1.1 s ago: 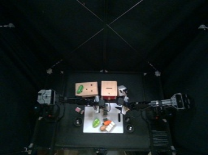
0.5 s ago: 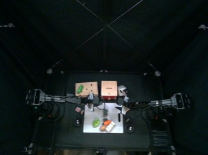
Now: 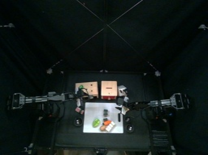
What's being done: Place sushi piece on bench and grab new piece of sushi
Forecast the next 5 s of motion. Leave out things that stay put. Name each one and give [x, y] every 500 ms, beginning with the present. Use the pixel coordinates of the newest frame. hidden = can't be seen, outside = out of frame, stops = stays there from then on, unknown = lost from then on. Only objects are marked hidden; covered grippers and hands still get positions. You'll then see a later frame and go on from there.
dark green sushi piece: [91, 97] [86, 90] stops
robot's left gripper: [85, 95] [84, 92] [84, 91] [84, 91] [83, 91] [89, 100] [99, 107] [103, 112] [104, 110] stops

